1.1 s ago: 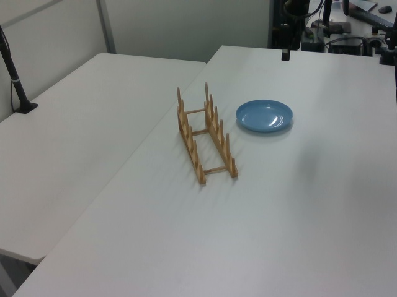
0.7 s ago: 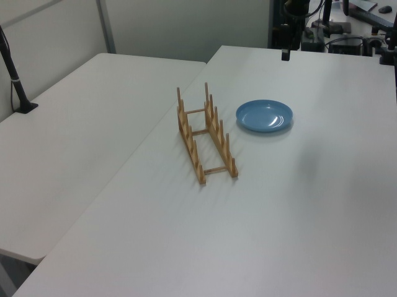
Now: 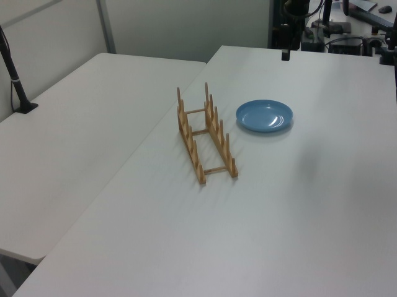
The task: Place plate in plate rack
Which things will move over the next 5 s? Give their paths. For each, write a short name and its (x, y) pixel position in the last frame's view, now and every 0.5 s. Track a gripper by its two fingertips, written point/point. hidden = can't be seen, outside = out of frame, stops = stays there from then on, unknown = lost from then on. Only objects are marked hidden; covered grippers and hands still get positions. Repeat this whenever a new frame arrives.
gripper: (295, 50)/(285, 60) (295, 49)/(286, 60) (285, 48)/(272, 55) (272, 65)/(259, 72) (275, 75)/(266, 83) (271, 92)/(263, 101) (270, 101)/(264, 108) (269, 105)/(265, 110) (270, 104)/(267, 108) (268, 102)/(267, 104) (267, 99)/(266, 100)

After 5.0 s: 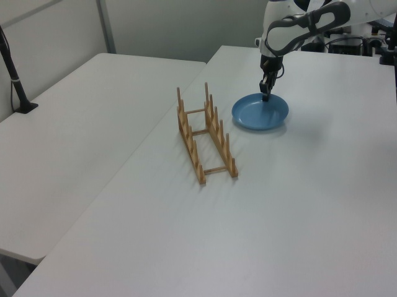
blue plate: (260, 111) (252, 93) (234, 51) (211, 29) (200, 43) (194, 59) (192, 68) (192, 80) (195, 88) stops
gripper: (267, 99)/(266, 101) (263, 78)/(262, 79) (250, 36)/(249, 36) (224, 6)/(224, 7) (207, 12)/(206, 14) (201, 33)/(201, 35) (199, 39)/(199, 41) (198, 51)/(197, 54) (201, 44)/(194, 63) (216, 75)/(197, 86) (268, 65)/(254, 76)

